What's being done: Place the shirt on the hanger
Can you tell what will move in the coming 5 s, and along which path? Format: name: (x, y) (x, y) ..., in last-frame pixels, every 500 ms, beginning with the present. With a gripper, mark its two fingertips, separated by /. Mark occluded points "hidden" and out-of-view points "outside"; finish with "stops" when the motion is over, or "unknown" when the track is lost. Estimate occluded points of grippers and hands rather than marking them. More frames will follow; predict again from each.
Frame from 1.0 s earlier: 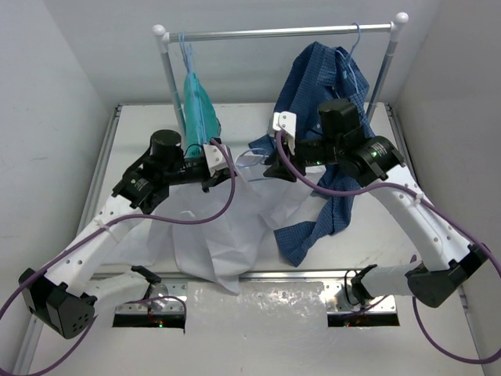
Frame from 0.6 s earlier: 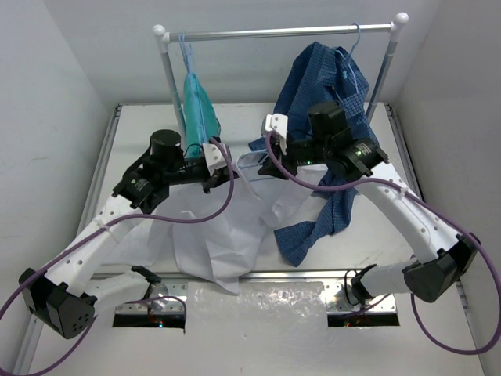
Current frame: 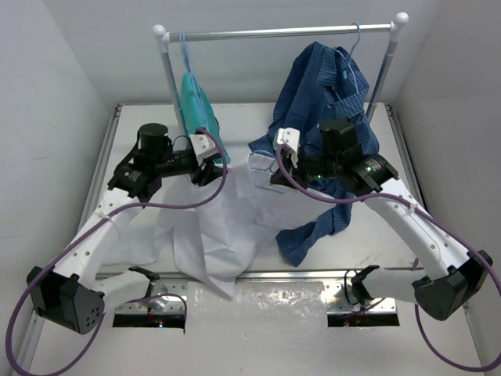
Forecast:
white shirt: (223, 222) (243, 224) (270, 200) (296, 159) (295, 143) stops
light blue wire hanger: (266, 180) (293, 194) (313, 165) (322, 108) (322, 79) stops
dark blue checked shirt: (322, 143) (322, 144) (327, 147) (335, 152) (338, 153) stops
robot's left gripper: (223, 160)/(228, 172) (216, 158)/(225, 187) (216, 156)/(227, 183) (212, 148)/(227, 173) (206, 145)/(223, 171) (206, 148)/(222, 174) (206, 156)/(222, 181) (200, 176)/(217, 196) (184, 190)/(206, 205) (183, 186)/(205, 201) (181, 185)/(204, 200)
robot's right gripper: (271, 181)/(271, 181) (288, 197)/(288, 197) (344, 176)/(344, 176) (328, 103)/(328, 103) (327, 61)/(327, 61) (325, 69)/(325, 69) (320, 87)/(339, 82) (328, 154)/(359, 142) (312, 222)/(336, 215) (296, 208)/(320, 198) (308, 189)/(312, 188)

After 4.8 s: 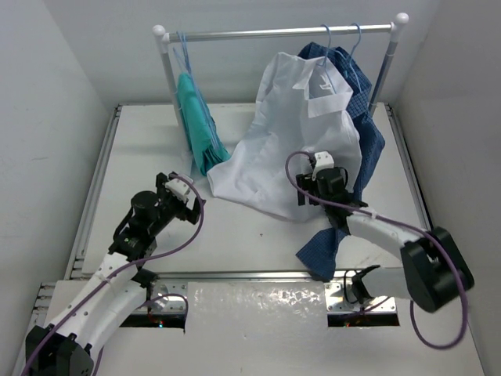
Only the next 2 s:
white shirt: (295, 146) (294, 147) (298, 150) (301, 152) (304, 154)
robot's right gripper: (300, 190)/(322, 185) (297, 206)/(297, 206) (288, 213)/(297, 212) (298, 225)/(322, 218) (309, 224)/(334, 220)

